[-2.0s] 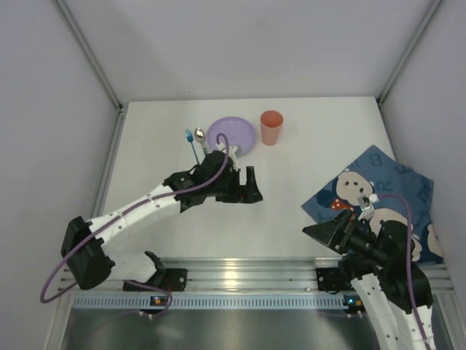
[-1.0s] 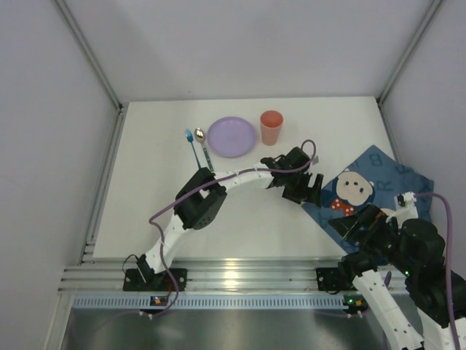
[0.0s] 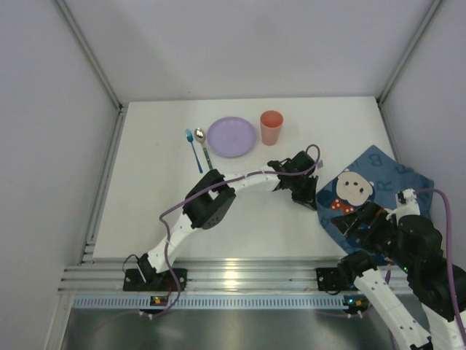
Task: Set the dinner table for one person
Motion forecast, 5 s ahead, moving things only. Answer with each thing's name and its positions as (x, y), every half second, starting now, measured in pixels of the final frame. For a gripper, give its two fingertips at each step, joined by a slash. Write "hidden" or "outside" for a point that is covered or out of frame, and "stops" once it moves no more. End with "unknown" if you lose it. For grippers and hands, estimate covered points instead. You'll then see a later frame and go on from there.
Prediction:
blue cartoon placemat: (379, 206) (356, 205) (305, 213) (283, 219) (283, 219) (283, 219) (281, 217) (275, 212) (274, 217) (273, 217) (268, 216)
robot's left gripper: (316, 209)/(316, 209) (287, 205)/(287, 205) (231, 226)/(231, 226) (206, 226)/(228, 224) (233, 193)/(252, 197) (235, 185)/(247, 188) (243, 187)/(243, 187) (236, 167)/(236, 167) (221, 186)/(221, 186) (214, 188)/(214, 188) (204, 189)/(204, 189)
robot's right gripper: (333, 218)/(354, 229) (332, 215)/(353, 226) (307, 211)/(328, 221) (300, 213)/(322, 222) (301, 212)/(326, 219) (303, 214)/(328, 223) (303, 214)/(328, 223) (300, 188)/(326, 196) (303, 181)/(324, 191) (309, 180)/(327, 189) (313, 184)/(313, 184)

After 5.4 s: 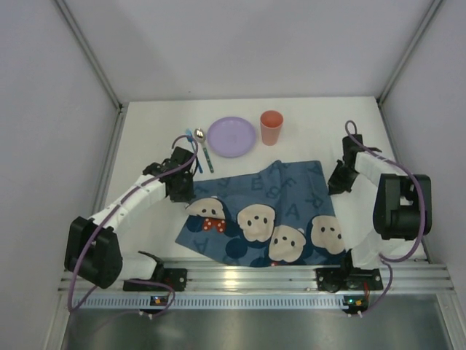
blue cartoon placemat: (264, 216) (260, 215) (259, 215) (259, 215) (258, 213) (255, 203) (252, 200) stops
blue fork: (194, 150) (194, 150) (194, 150) hidden hidden hidden hidden hidden (189, 136) (191, 135) (193, 133)
green-handled metal spoon: (205, 149) (205, 149) (205, 149) (205, 149) (205, 145) (202, 141) (201, 133) stops
robot's left gripper: (188, 201)/(188, 201) (178, 192)/(181, 192) (169, 178)/(193, 177) (188, 184)/(200, 183) (197, 171)/(203, 170) (194, 162)/(200, 161) (187, 160)/(198, 158) (172, 162)/(194, 154) (179, 137)/(197, 129) (185, 142)/(194, 138) (190, 136)/(190, 136)
robot's right gripper: (331, 193)/(331, 193) (345, 193)/(345, 193) (333, 175)/(341, 180) (321, 165)/(321, 165) (308, 164)/(308, 164) (299, 154)/(299, 154) (303, 156)/(303, 156) (300, 133)/(317, 142) (298, 181)/(315, 189) stops

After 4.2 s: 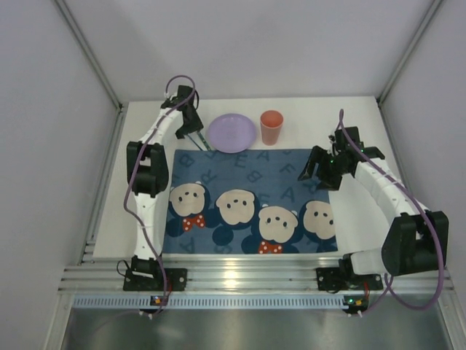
blue fork: (189, 136) (191, 134) (193, 132) (191, 143) (189, 167) (195, 192) (195, 202) stops
robot's left gripper: (184, 138)/(197, 132) (186, 141)/(192, 139) (191, 134)/(191, 134) (186, 100)/(186, 100) (190, 165)/(190, 165) (197, 190)/(197, 190) (191, 196)/(201, 195) (190, 129)/(209, 126) (191, 121)/(206, 119) (194, 131)/(204, 129) (200, 130)/(200, 130)
robot's right gripper: (299, 179)/(316, 187) (300, 182)/(316, 190) (300, 183)/(316, 190) (294, 188)/(310, 194) (288, 196)/(305, 201) (289, 203)/(309, 209) (289, 203)/(312, 209) (290, 202)/(314, 207) (297, 196)/(321, 200) stops

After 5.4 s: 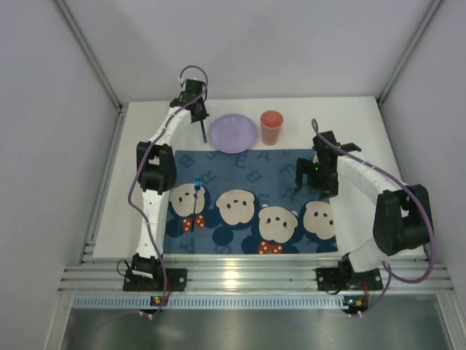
blue cartoon placemat: (250, 202) (250, 202) (250, 202) (250, 202) (250, 202) (250, 202) (250, 202) (250, 202) (250, 202) (252, 203) (264, 208)
blue fork: (195, 203) (195, 203) (195, 203) (195, 203) (195, 203) (195, 203) (195, 203) (195, 203) (195, 203) (197, 203) (208, 208)
green-handled metal spoon: (202, 121) (219, 121) (251, 139) (272, 155) (279, 162) (280, 163) (287, 185) (290, 191) (292, 193) (295, 196) (306, 202)
robot's left gripper: (201, 118)/(201, 118) (204, 97)/(205, 96) (258, 143)/(258, 143) (275, 157)/(275, 157) (280, 161)/(280, 160) (281, 162)/(282, 162) (248, 174)/(269, 172) (230, 177)/(251, 174) (228, 176)/(249, 173) (224, 172)/(244, 169) (215, 168)/(235, 163)
robot's right gripper: (295, 193)/(319, 198) (292, 180)/(316, 185) (289, 182)/(312, 187) (286, 187)/(307, 192) (274, 185)/(289, 190) (277, 188)/(277, 188) (285, 208)/(285, 208) (289, 212)/(289, 212) (291, 215)/(291, 215) (292, 216)/(295, 217) (293, 219)/(311, 222)

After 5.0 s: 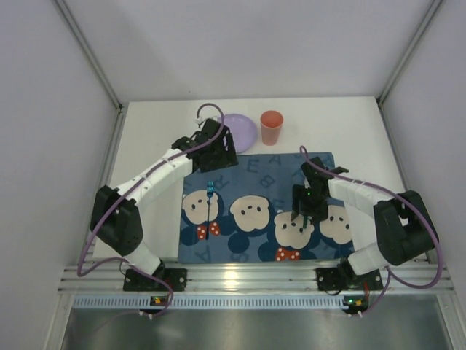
purple plate: (233, 133) (233, 133) (233, 133) (233, 133) (233, 133) (233, 133) (233, 133) (234, 132) (234, 129) (238, 147) (253, 182)
robot's left gripper: (215, 168)/(235, 163) (215, 169)/(228, 166) (194, 176)/(194, 176) (191, 178)/(191, 178) (191, 173)/(191, 173) (189, 173)/(189, 173) (197, 139)/(207, 133) (211, 138)/(214, 137) (212, 136)/(212, 136) (204, 137)/(204, 137) (238, 188)/(238, 188)
robot's right gripper: (293, 219)/(311, 222) (302, 217)/(310, 219) (303, 205)/(303, 205) (304, 212)/(304, 212) (305, 217)/(305, 217) (290, 192)/(295, 193) (292, 194)/(298, 194) (298, 193)/(304, 194) (299, 193)/(305, 194) (289, 191)/(312, 193) (289, 189)/(314, 191)

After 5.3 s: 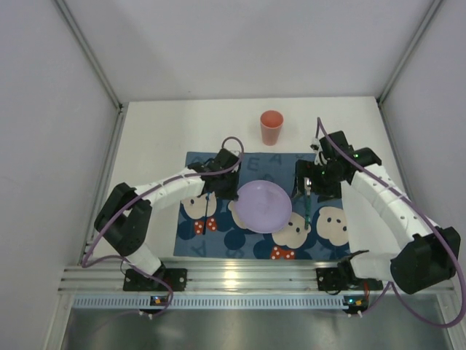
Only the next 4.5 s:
purple plate: (263, 206) (261, 216) stops
salmon pink cup: (271, 128) (271, 128) (271, 128) (271, 128) (272, 126) (281, 126) (296, 143) (298, 157) stops
robot's left gripper: (237, 199)/(237, 199) (225, 207)/(241, 208) (222, 194)/(241, 196) (216, 190)/(235, 192) (208, 186)/(226, 187) (209, 185)/(226, 186) (211, 186)/(228, 186) (210, 186)/(227, 186) (207, 169)/(227, 169) (164, 160)/(189, 160)
robot's right gripper: (293, 197)/(318, 200) (289, 177)/(313, 180) (276, 130)/(299, 135) (273, 122)/(295, 129) (282, 126)/(284, 127) (294, 120)/(294, 120) (310, 148)/(311, 148) (307, 155)/(314, 157) (301, 137)/(326, 141) (327, 153)/(356, 152)

